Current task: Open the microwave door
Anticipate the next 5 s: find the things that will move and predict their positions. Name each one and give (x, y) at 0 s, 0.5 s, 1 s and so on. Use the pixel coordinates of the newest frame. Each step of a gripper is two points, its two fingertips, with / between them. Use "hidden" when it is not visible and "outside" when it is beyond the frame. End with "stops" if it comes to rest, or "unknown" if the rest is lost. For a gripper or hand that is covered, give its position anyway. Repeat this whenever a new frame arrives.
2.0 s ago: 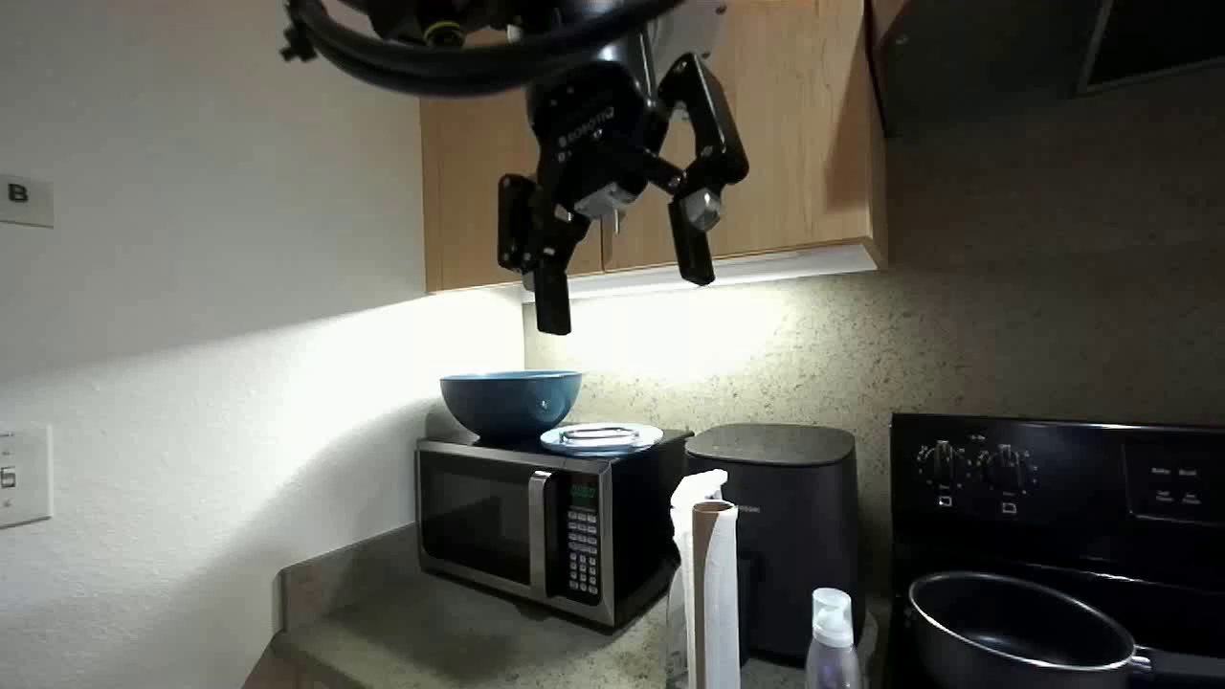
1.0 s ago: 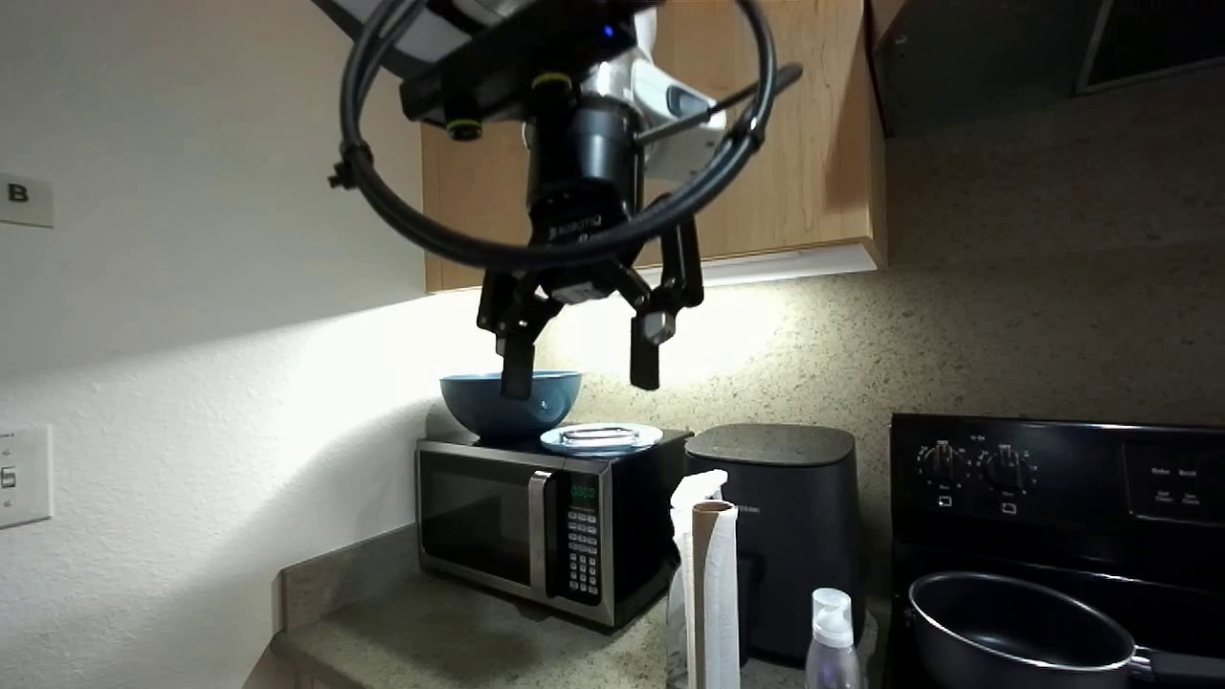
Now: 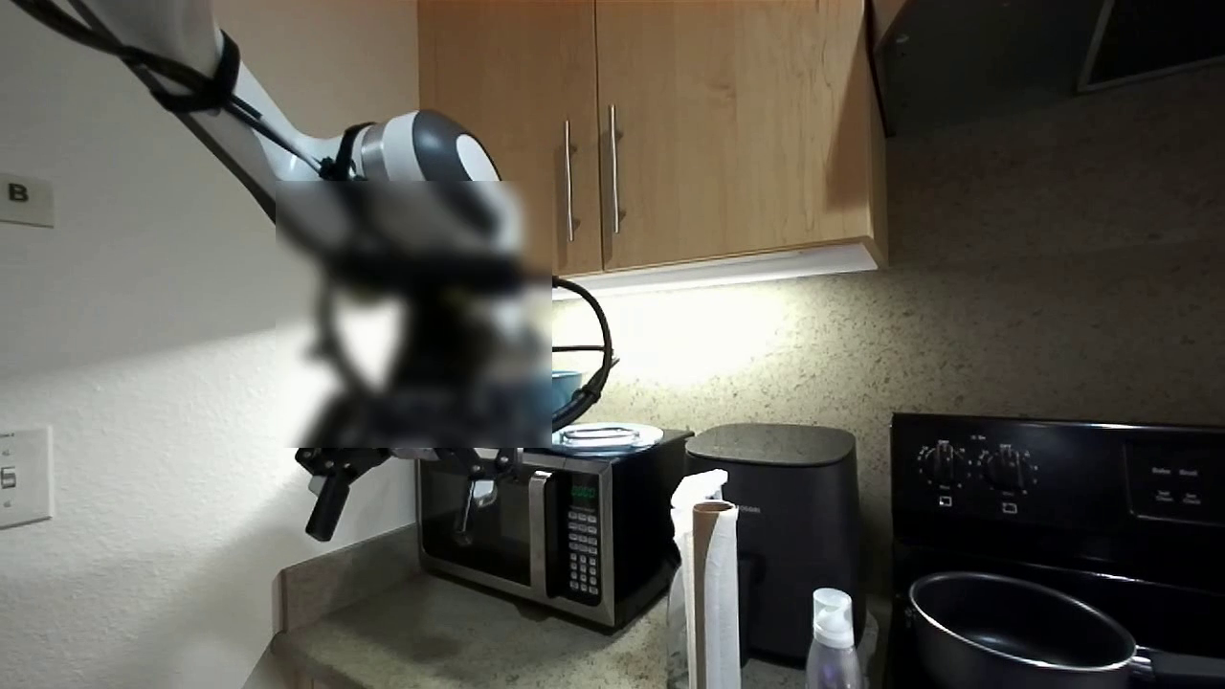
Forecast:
gripper: (457, 542)/(325, 540) (509, 540)/(396, 545) (554, 524)/(475, 537) (551, 543)/(476, 562) (572, 509)/(509, 528) (578, 526)/(518, 547) (550, 525)/(493, 545) (559, 483)/(508, 503) (556, 490)/(506, 511) (557, 493)/(526, 506) (547, 505)/(527, 512)

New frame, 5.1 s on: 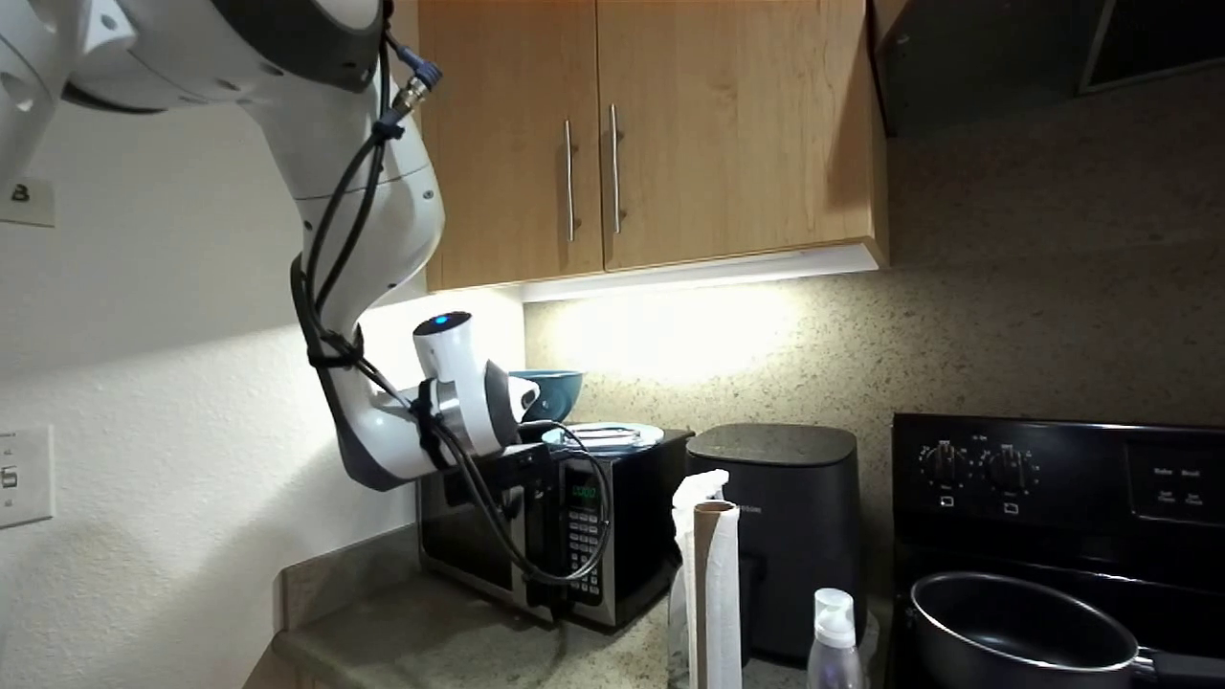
black and silver microwave door: (484, 530) (465, 546) (454, 555) stops
gripper: (534, 510)/(513, 516) (474, 575)/(471, 575) (478, 579)/(459, 581) (479, 579)/(459, 582) (479, 579)/(459, 582) (479, 579)/(459, 582) (479, 579)/(459, 582) (479, 579)/(459, 582) (479, 579)/(459, 582) (546, 536)/(499, 549) (572, 520)/(514, 538)

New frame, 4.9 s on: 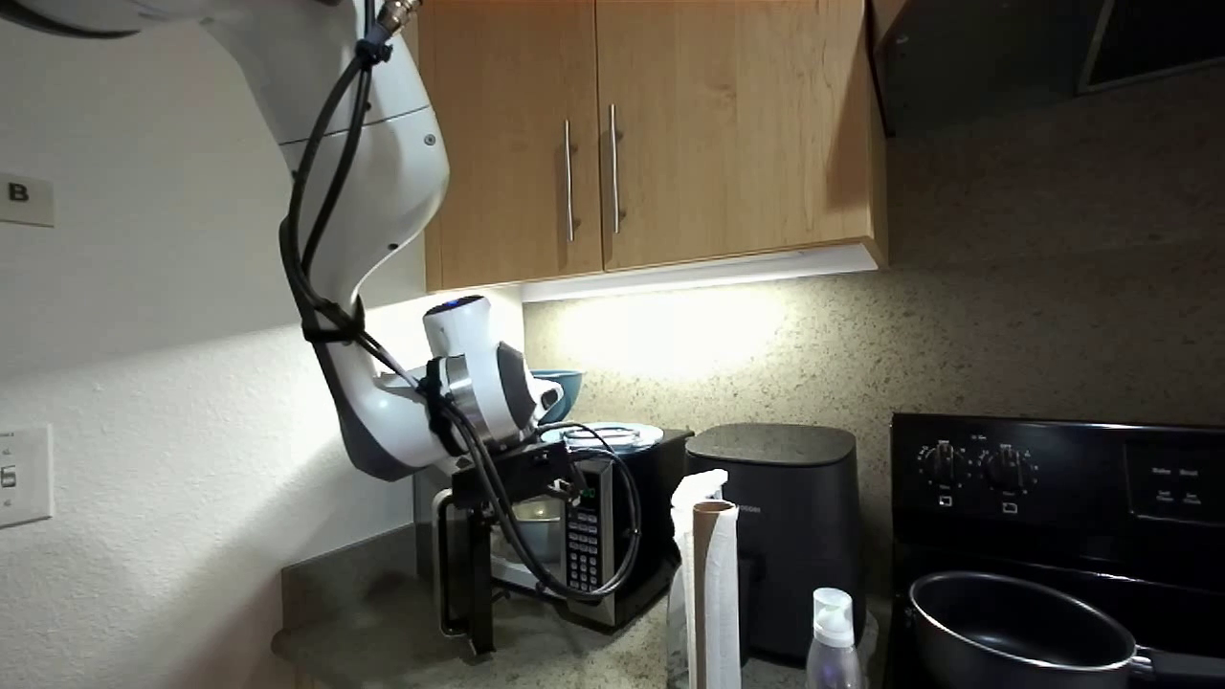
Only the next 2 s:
black and silver microwave door: (454, 555) (454, 555) (408, 563) (357, 566) (325, 565)
gripper: (574, 520)/(515, 538) (581, 509)/(526, 530) (550, 541)/(493, 560) (456, 624)/(389, 635) (459, 623)/(391, 634)

